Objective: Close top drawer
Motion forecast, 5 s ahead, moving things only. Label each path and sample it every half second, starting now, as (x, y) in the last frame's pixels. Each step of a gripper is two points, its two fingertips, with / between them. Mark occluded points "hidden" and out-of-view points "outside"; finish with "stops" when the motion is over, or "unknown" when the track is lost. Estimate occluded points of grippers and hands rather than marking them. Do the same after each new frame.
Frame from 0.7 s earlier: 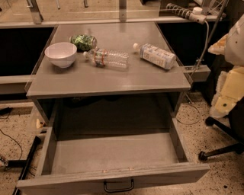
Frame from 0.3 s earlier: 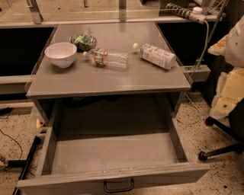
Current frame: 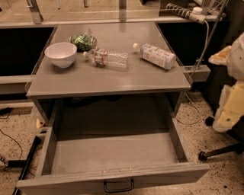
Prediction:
robot gripper with yellow fingers: (209, 60)/(216, 129) (202, 93)/(210, 154) (197, 131)/(198, 167) (193, 147)/(195, 161) (189, 157)/(191, 162) (178, 170)/(179, 176) (169, 177)/(170, 182) (162, 181)/(163, 185) (160, 182)/(161, 186) (160, 181)/(161, 186) (161, 179)/(164, 193)

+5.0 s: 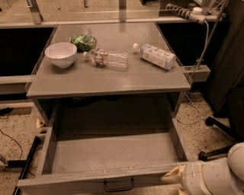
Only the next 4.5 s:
gray top drawer: (114, 148) (114, 136) (113, 130) (113, 126) (112, 122) (112, 117) stops
robot gripper with yellow fingers: (161, 179)/(164, 193) (164, 157)/(172, 190) (155, 146)/(159, 178) (143, 138)/(142, 158) (135, 126)/(135, 130) (134, 119)/(134, 123) (141, 124)/(141, 128) (149, 128)/(149, 132) (145, 127)/(146, 131) (141, 123)/(140, 133)

